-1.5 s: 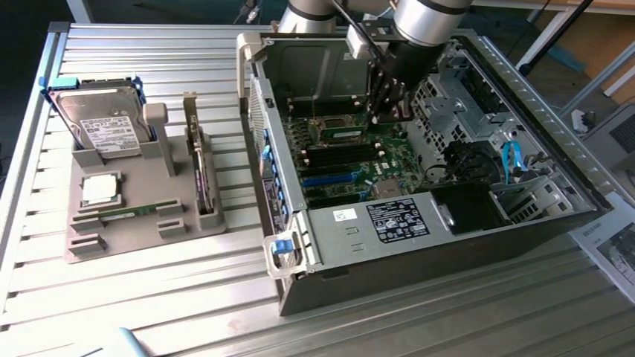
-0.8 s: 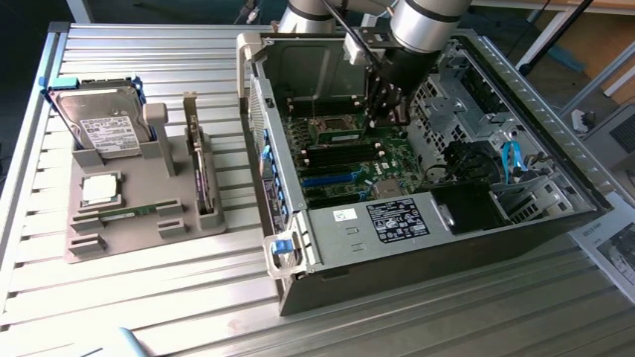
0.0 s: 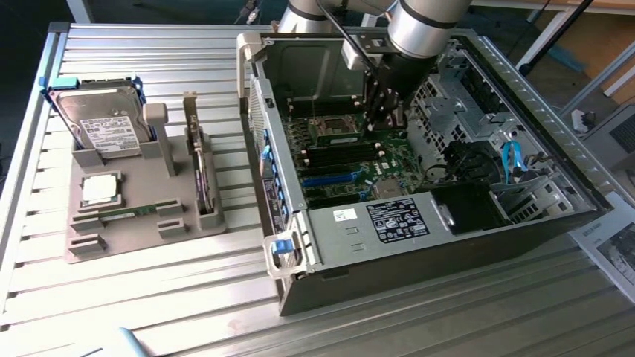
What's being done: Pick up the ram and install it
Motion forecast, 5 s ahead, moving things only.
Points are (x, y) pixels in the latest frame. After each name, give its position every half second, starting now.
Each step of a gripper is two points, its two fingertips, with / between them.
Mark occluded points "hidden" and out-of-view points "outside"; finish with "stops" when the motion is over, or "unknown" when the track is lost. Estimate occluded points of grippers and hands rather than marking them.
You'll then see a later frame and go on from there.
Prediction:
green RAM stick: (352, 140) (352, 141) (351, 142) (351, 144) (350, 145) (349, 146) (349, 148) stops
black robot gripper: (361, 138)/(360, 134) (361, 139)/(360, 135) (360, 140)/(359, 136) (360, 142)/(359, 138) (359, 143)/(358, 139) (358, 144)/(357, 140) (358, 146)/(357, 142) stops

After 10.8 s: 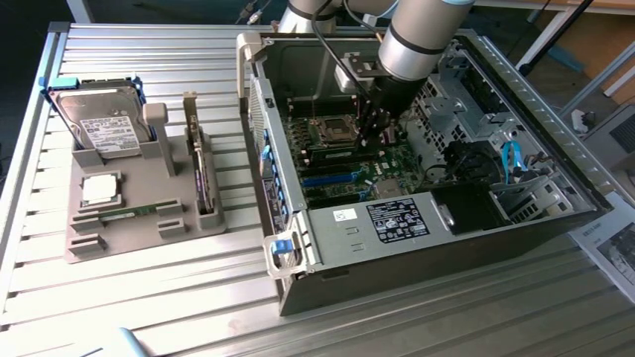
black robot gripper: (355, 152)/(354, 148) (355, 152)/(354, 148) (354, 153)/(353, 149) (354, 154)/(353, 150) (354, 154)/(353, 150) (355, 156)/(353, 149) (355, 158)/(352, 147) (356, 157)/(353, 146) (357, 155)/(354, 144) (359, 149)/(356, 138) (362, 143)/(359, 133)

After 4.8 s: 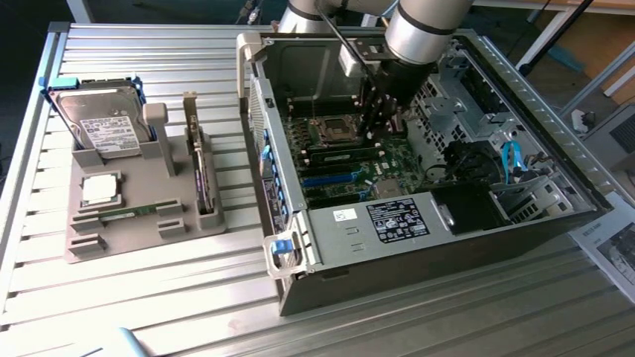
black robot gripper: (361, 146)/(358, 135) (364, 139)/(361, 129) (366, 134)/(363, 124) (369, 129)/(366, 119) (372, 122)/(368, 111) (373, 118)/(369, 107) (374, 116)/(370, 106) (375, 114)/(371, 104) (375, 112)/(371, 104) stops

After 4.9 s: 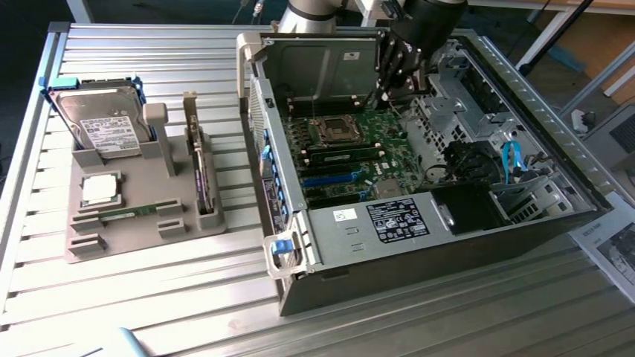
black robot gripper: (374, 109)/(373, 106) (374, 109)/(373, 106) (374, 109)/(373, 106) (374, 109)/(373, 106) (379, 109)/(378, 106) (383, 108)/(382, 105) (389, 108)/(388, 105) (394, 107)/(394, 104) stops

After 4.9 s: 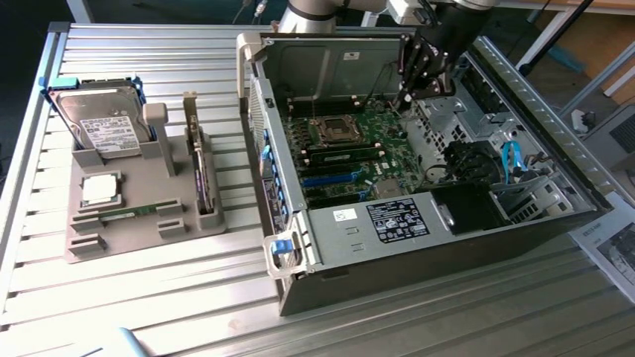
black robot gripper: (397, 110)/(396, 107) (395, 113)/(394, 110) (393, 116)/(392, 113) (392, 118)/(391, 115) (391, 121)/(390, 118) (390, 123)/(389, 120) (389, 125)/(388, 122) (388, 128)/(387, 125) (387, 131)/(386, 128) (385, 133)/(384, 130) (384, 136)/(383, 133)

